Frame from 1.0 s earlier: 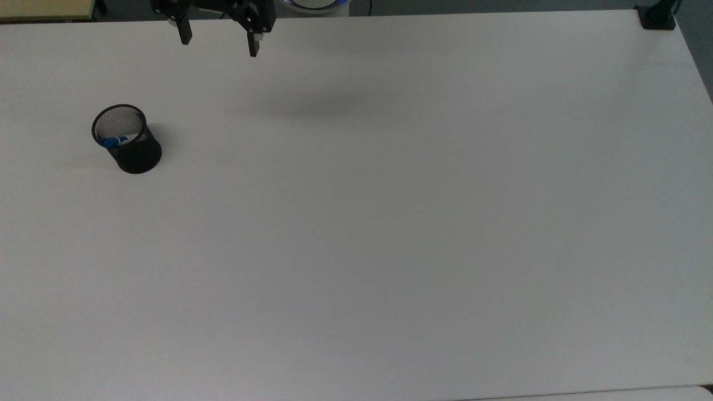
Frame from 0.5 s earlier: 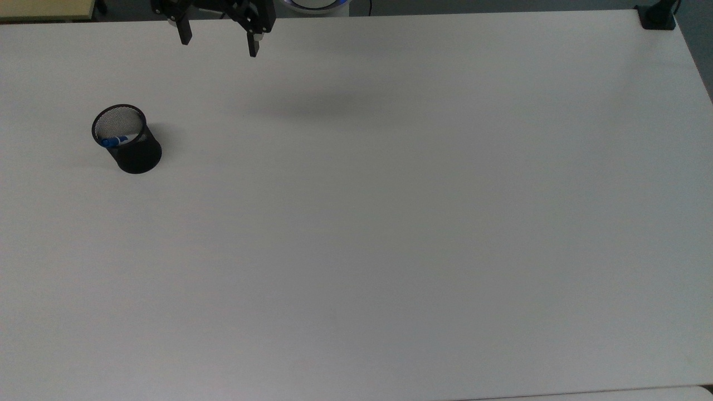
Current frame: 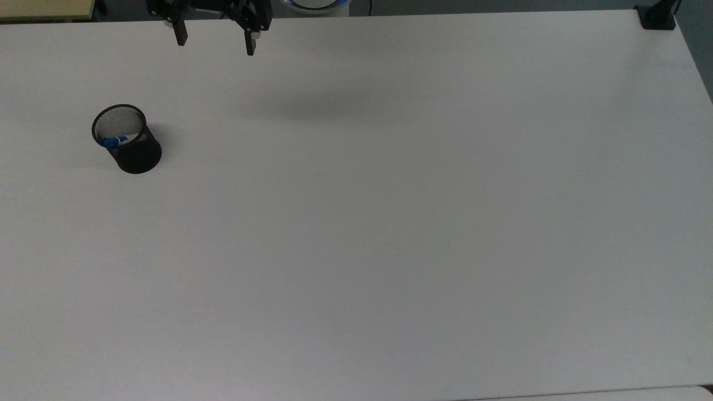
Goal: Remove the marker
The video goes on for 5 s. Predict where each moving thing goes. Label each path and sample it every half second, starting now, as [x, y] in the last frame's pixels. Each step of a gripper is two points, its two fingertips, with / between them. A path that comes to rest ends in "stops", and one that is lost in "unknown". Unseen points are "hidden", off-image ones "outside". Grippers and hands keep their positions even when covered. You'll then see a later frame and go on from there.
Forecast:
blue and white marker: [126, 140] [126, 140] [126, 140] [126, 141] [123, 137] [111, 102] [157, 62] [259, 67] [302, 97] [312, 136] [314, 158]
gripper: [186, 42]/[248, 51] [100, 34]/[165, 44] [75, 97]/[131, 110] [79, 138]/[126, 153] [102, 153]/[112, 156] [76, 108]/[87, 112] [142, 66]/[155, 68] [244, 103]/[255, 103] [291, 133]/[302, 132] [304, 173]/[314, 173] [305, 195]/[317, 195]

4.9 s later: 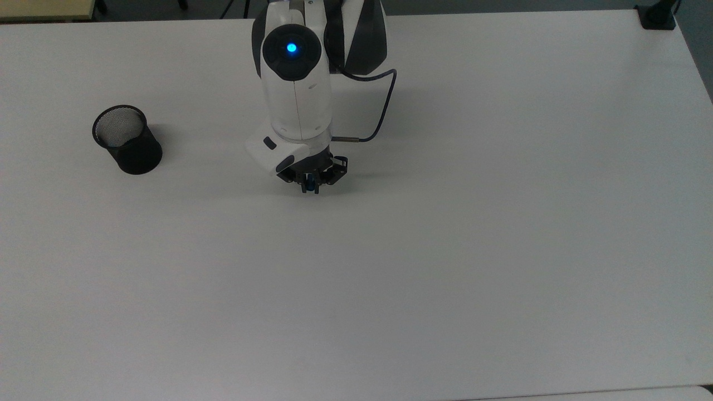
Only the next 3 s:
gripper: [306, 192]/[316, 192] [293, 195]/[330, 196] [270, 175]/[321, 179] [237, 72]/[296, 81] [219, 13]/[279, 23] [216, 24]/[276, 31] [211, 32]/[272, 38]

